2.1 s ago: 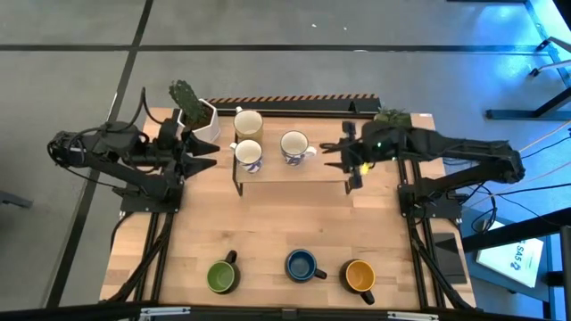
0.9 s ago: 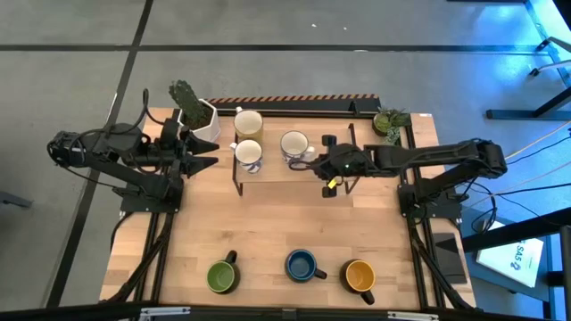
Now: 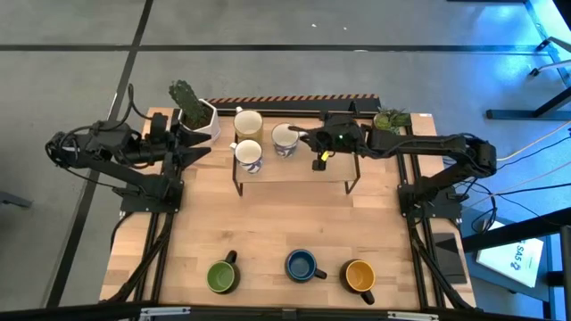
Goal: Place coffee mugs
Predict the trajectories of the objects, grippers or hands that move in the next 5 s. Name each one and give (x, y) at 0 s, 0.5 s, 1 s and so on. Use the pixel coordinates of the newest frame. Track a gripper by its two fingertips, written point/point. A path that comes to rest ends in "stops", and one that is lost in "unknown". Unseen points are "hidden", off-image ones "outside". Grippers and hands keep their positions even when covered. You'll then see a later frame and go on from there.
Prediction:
robot's right gripper: (300, 138)/(300, 138) (299, 132)/(299, 132) (304, 139)/(304, 139) (300, 131)/(300, 131) (297, 123)/(297, 123) (310, 122)/(310, 122) (302, 142)/(302, 142) (299, 136)/(299, 136) (295, 148)/(295, 148) (291, 146)/(291, 146) (291, 138)/(291, 138)

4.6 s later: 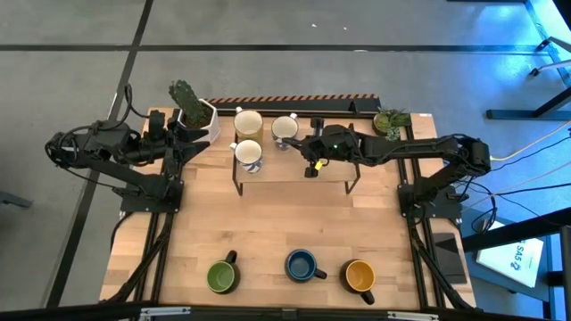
black mug with yellow interior: (358, 277) (358, 277) (358, 277) (358, 277) (358, 277) (358, 277) (355, 269) (350, 259) (335, 223) (312, 175) (307, 169)
robot's left gripper: (210, 133)/(211, 143) (210, 134)/(211, 144) (231, 202)/(228, 212) (231, 213)/(228, 223) (220, 191)/(215, 202) (216, 190)/(212, 200) (215, 190)/(212, 200) (215, 190)/(212, 200) (212, 187)/(208, 198) (210, 179)/(206, 190) (211, 176)/(208, 187)
robot's right gripper: (291, 144)/(291, 144) (291, 138)/(291, 138) (314, 145)/(314, 144) (358, 221)/(354, 211) (364, 256)/(361, 244) (362, 267)/(359, 254) (357, 268)/(356, 258) (354, 261)/(354, 261) (331, 202)/(330, 202) (311, 155)/(311, 154) (306, 149)/(306, 149)

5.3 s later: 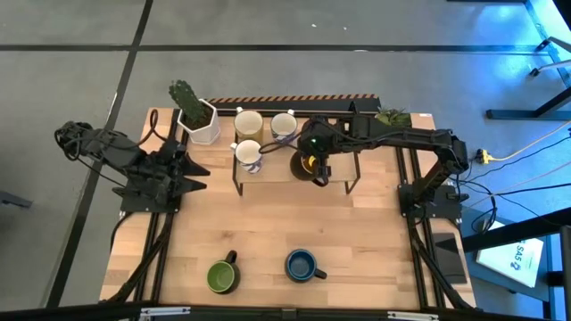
black mug with yellow interior: (306, 166) (304, 164) (303, 162) (304, 162) (299, 161) (290, 161) stops
robot's left gripper: (210, 175)/(207, 186) (210, 173)/(207, 184) (210, 173)/(207, 184) (210, 173)/(207, 184) (210, 170)/(208, 182) (210, 170)/(208, 182) (210, 170)/(208, 181) (209, 177)/(206, 187) (207, 185)/(201, 197) stops
robot's right gripper: (306, 148)/(306, 146) (302, 147)/(302, 144) (298, 145)/(298, 137) (320, 141)/(320, 138) (319, 159)/(319, 158) (303, 151)/(303, 151) (314, 150)/(314, 150) (324, 201)/(324, 194) (316, 236)/(315, 225) (320, 256)/(321, 246) (310, 259)/(311, 249)

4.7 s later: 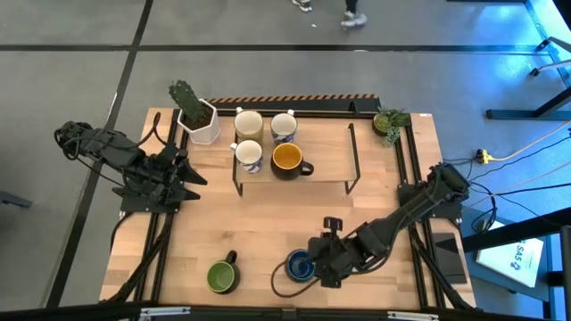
black mug with blue interior: (302, 266) (303, 265) (304, 263) (304, 262) (309, 226) (314, 189) (328, 135) (335, 132) (333, 136) stops
robot's left gripper: (207, 185)/(201, 197) (207, 185)/(201, 197) (207, 185)/(201, 197) (207, 185)/(201, 197) (207, 185)/(201, 197) (207, 183)/(202, 195) (209, 179)/(204, 191) (210, 172)/(207, 184) stops
robot's right gripper: (316, 259)/(316, 249) (308, 257)/(309, 247) (305, 253)/(305, 250) (303, 245)/(303, 244) (309, 204)/(309, 204) (316, 167)/(316, 167) (334, 111)/(334, 111) (336, 116)/(336, 116) (328, 121)/(328, 121) (326, 123)/(326, 123) (325, 125)/(325, 123)

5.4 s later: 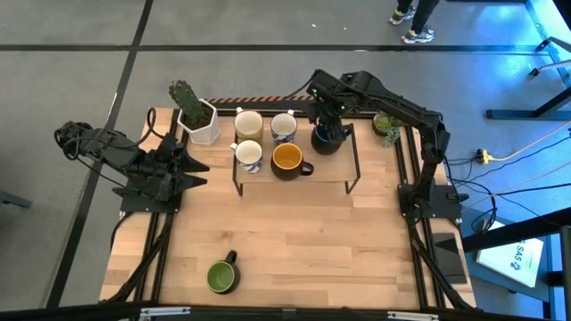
black mug with green interior: (224, 276) (224, 276) (224, 276) (224, 276) (224, 276) (223, 277) (221, 278) (220, 280) (235, 277) (249, 259) (252, 243)
robot's left gripper: (210, 170)/(208, 181) (210, 170)/(208, 181) (206, 199)/(199, 210) (205, 235)/(200, 248) (201, 254)/(200, 268) (205, 263)/(208, 278) (210, 257)/(215, 271) (211, 262)/(212, 264) (228, 261)/(228, 261) (248, 239)/(248, 239) (250, 220)/(250, 220)
robot's right gripper: (322, 125)/(321, 117) (321, 109)/(321, 100) (321, 162)/(319, 154) (329, 209)/(329, 200) (337, 232)/(338, 223) (335, 238)/(335, 229) (330, 243)/(330, 234) (329, 243)/(330, 234) (317, 244)/(316, 235) (292, 248)/(290, 239) (276, 242)/(271, 222)

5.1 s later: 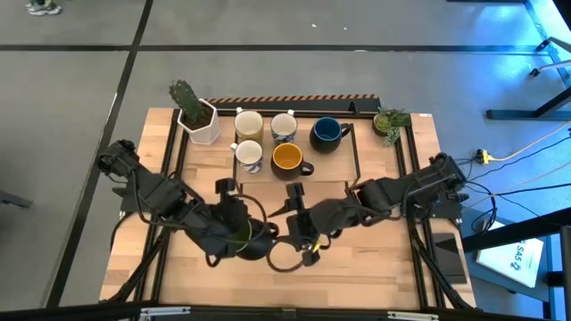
black mug with green interior: (252, 240) (254, 228) (256, 215) (255, 205) (258, 172) (306, 118) (324, 133) (333, 153) (336, 159) (337, 163) (337, 168)
robot's left gripper: (250, 217)/(250, 217) (253, 200)/(253, 200) (254, 193)/(254, 194) (250, 185)/(250, 194) (219, 153)/(220, 164) (200, 136)/(201, 146) (195, 119)/(198, 129) (194, 115)/(197, 124) stops
robot's right gripper: (273, 237)/(269, 217) (268, 225)/(265, 207) (269, 210)/(269, 207) (269, 205)/(269, 202) (267, 187)/(267, 184) (327, 115)/(329, 111) (346, 132)/(348, 130) (350, 155)/(352, 153) (355, 162)/(357, 159) (353, 166)/(354, 163) (356, 167)/(357, 165)

